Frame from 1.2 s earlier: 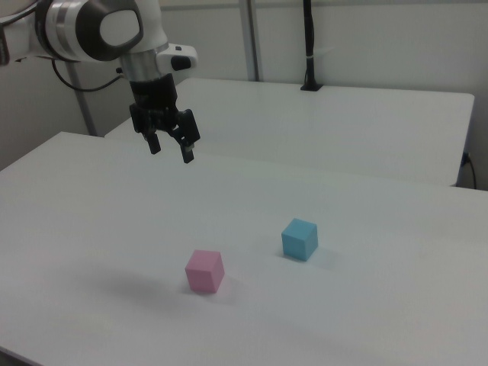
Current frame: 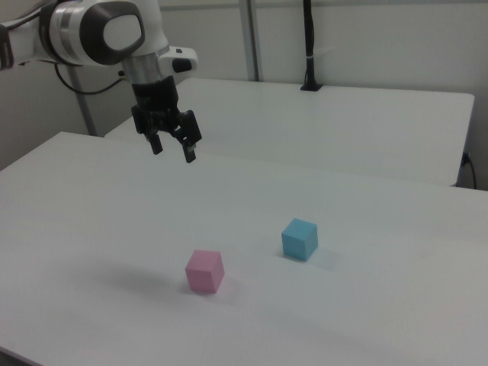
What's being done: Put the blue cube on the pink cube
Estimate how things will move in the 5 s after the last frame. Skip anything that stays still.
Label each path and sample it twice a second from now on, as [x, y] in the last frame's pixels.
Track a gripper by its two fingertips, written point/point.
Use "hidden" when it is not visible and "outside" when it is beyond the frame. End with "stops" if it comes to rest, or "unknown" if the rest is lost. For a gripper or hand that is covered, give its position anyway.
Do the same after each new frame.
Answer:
blue cube: [300, 239] [300, 239] [300, 239] [300, 240] [299, 237] [284, 219] [266, 214] [240, 230] [214, 246] [201, 254] [199, 254]
gripper: [192, 161]/[161, 154] [250, 178]/[220, 171] [306, 217]/[274, 210] [320, 240]/[288, 234] [319, 239]/[289, 232] [316, 225]/[297, 222] [258, 204]/[238, 201] [205, 225]/[184, 223] [211, 243]/[190, 243] [216, 248]/[193, 247] [218, 244]/[185, 242]

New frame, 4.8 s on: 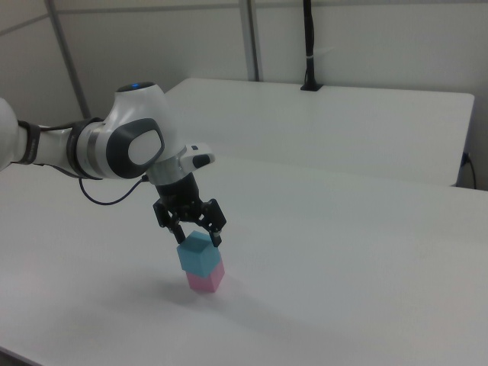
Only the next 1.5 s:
gripper: [218, 244]/[185, 242] [217, 245]/[186, 243] [198, 206]/[166, 205] [155, 159]/[125, 159]

